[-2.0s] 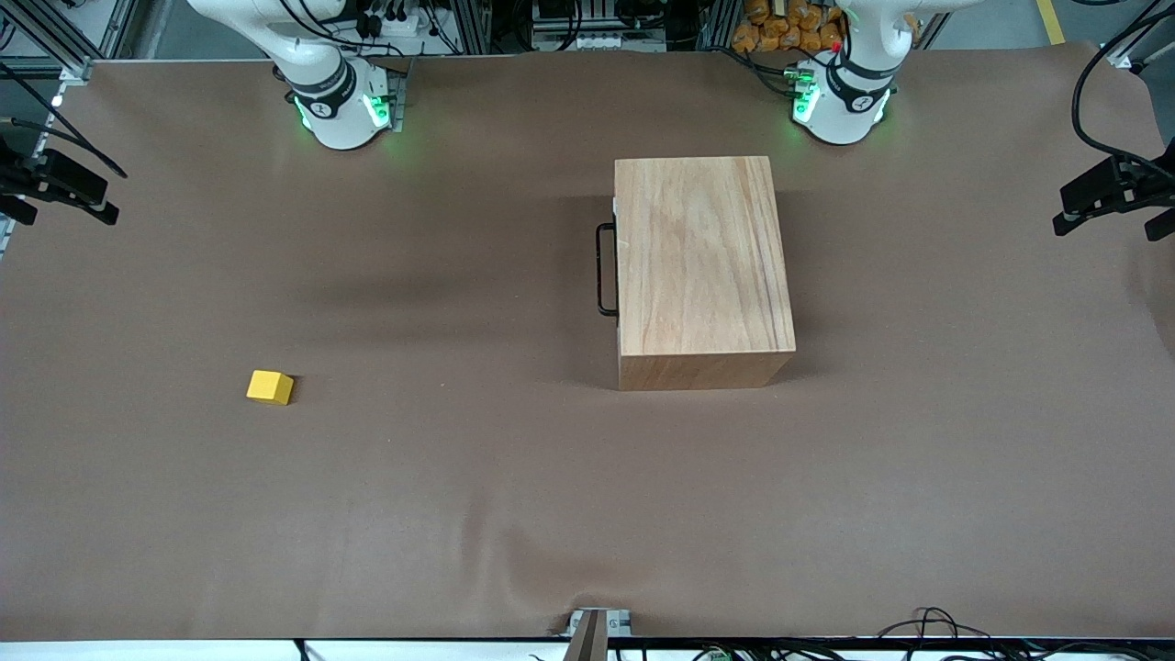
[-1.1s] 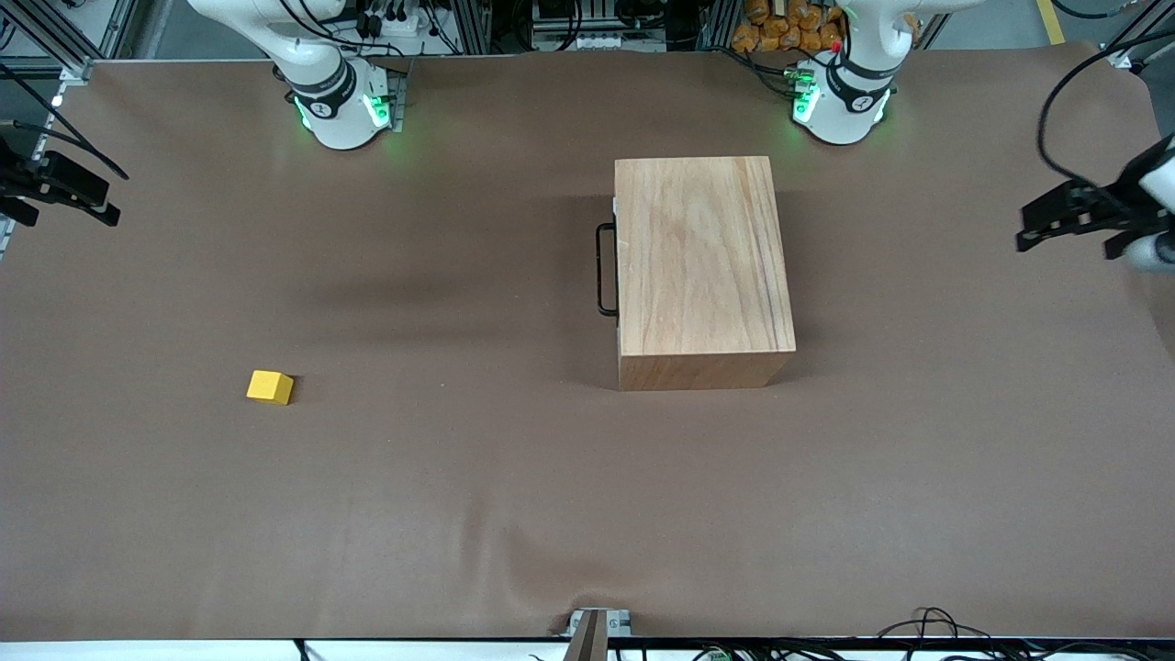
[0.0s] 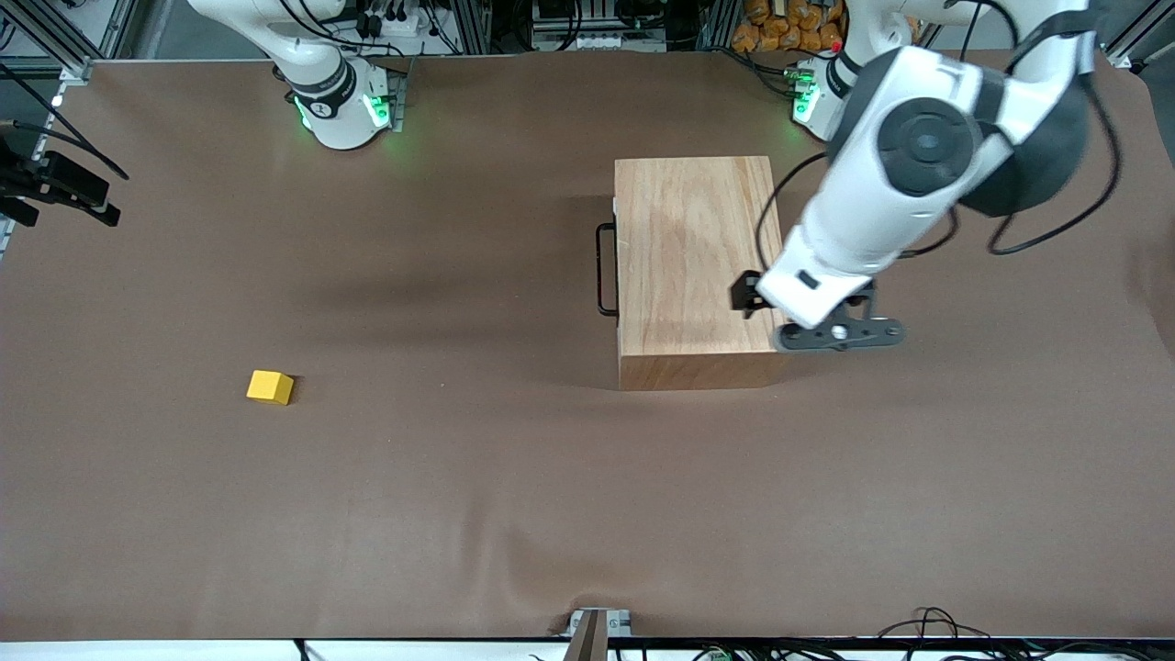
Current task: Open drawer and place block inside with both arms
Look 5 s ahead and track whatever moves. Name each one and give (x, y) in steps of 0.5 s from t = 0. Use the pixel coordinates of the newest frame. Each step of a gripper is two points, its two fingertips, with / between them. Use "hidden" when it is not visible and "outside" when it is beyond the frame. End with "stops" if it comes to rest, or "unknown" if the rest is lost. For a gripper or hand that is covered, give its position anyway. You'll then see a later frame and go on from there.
wooden drawer with black handle: (683, 270) (683, 270) (683, 270) (683, 270) (683, 270) (683, 270) (679, 270) (670, 270) (660, 270) (651, 270) (642, 270)
robot's left gripper: (742, 313)/(810, 309) (637, 314)/(700, 306) (549, 277)/(608, 277) (542, 273)/(596, 275) (558, 274)/(609, 271) (558, 264)/(607, 260) (554, 264)/(603, 260) (545, 268)/(594, 264) (524, 264)/(573, 260) (515, 262)/(564, 259) (505, 260)/(555, 258)
robot's right gripper: (38, 219)/(114, 219) (38, 219)/(114, 219) (34, 219)/(110, 219) (38, 221)/(114, 221) (43, 225)/(119, 225) (43, 225)/(118, 225) (40, 224)/(116, 225) (39, 225)/(115, 225) (42, 227)/(117, 227) (42, 227)/(117, 227) (55, 236)/(130, 235)

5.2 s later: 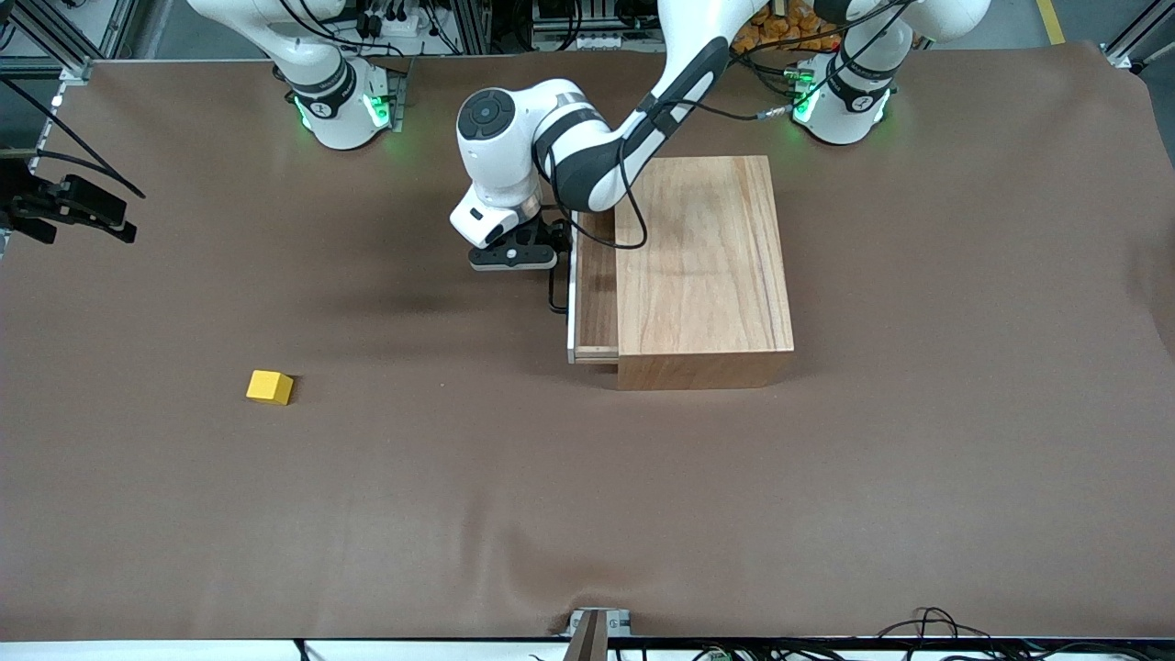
wooden drawer with black handle: (639, 270) (619, 270) (598, 270) (586, 270) stops
robot's left gripper: (502, 260)/(552, 258) (483, 257)/(534, 257) (458, 248)/(509, 252) (444, 240)/(496, 245) (459, 240)/(513, 241) (521, 265)/(584, 263) (637, 304)/(706, 300) (758, 322)/(832, 322) (912, 312)/(991, 319) (1004, 241)/(1087, 246) (1023, 159)/(1108, 159)
robot's right gripper: (56, 236)/(130, 235) (56, 236)/(130, 235) (56, 236)/(130, 235) (56, 236)/(131, 235) (59, 238)/(133, 237) (63, 241)/(137, 239) (96, 271)/(166, 269) (130, 323)/(197, 320) (166, 356)/(227, 354) (223, 400)/(275, 399) (222, 386)/(271, 383)

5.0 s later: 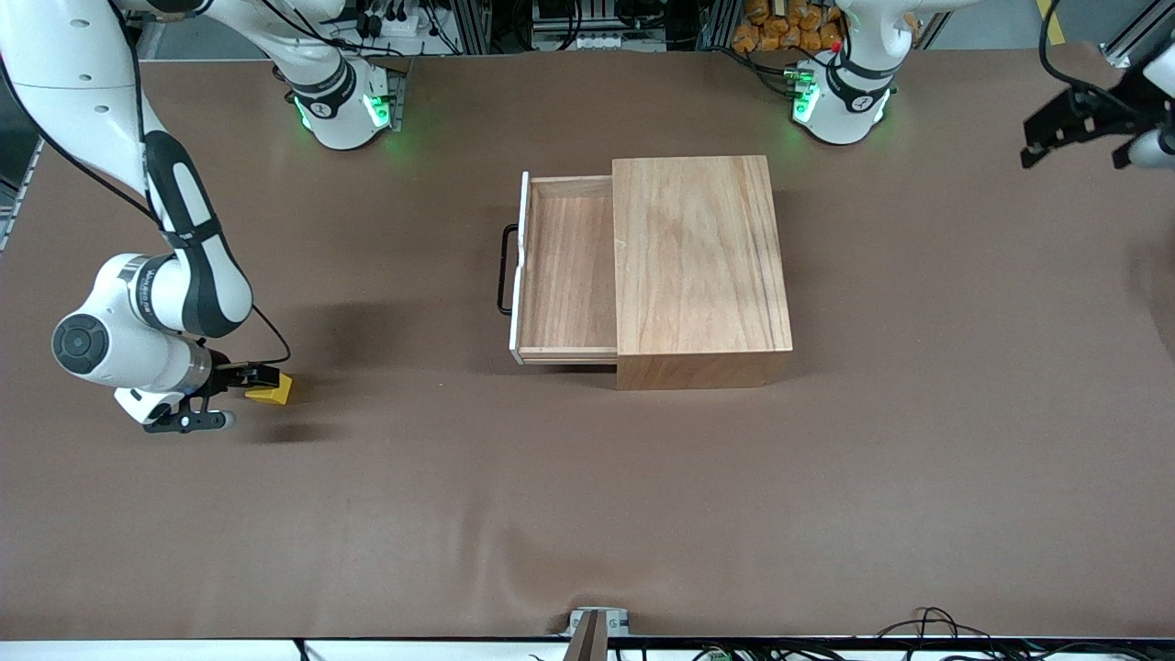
yellow block: (270, 387) (273, 387) (275, 387) (274, 379) (353, 354) (438, 327) (509, 301) (553, 289) (568, 282) stops
robot's left gripper: (1027, 162)/(1112, 161) (1040, 219)/(1121, 216) (1055, 223)/(1133, 217) stops
robot's right gripper: (223, 385)/(272, 382) (251, 384)/(293, 386) (261, 384)/(288, 386) (258, 377)/(290, 373) (324, 359)/(358, 350) (422, 321)/(457, 316) (501, 292)/(535, 289) (541, 285)/(572, 281) (544, 281)/(584, 277) (488, 295)/(545, 295) (269, 301)/(331, 299)

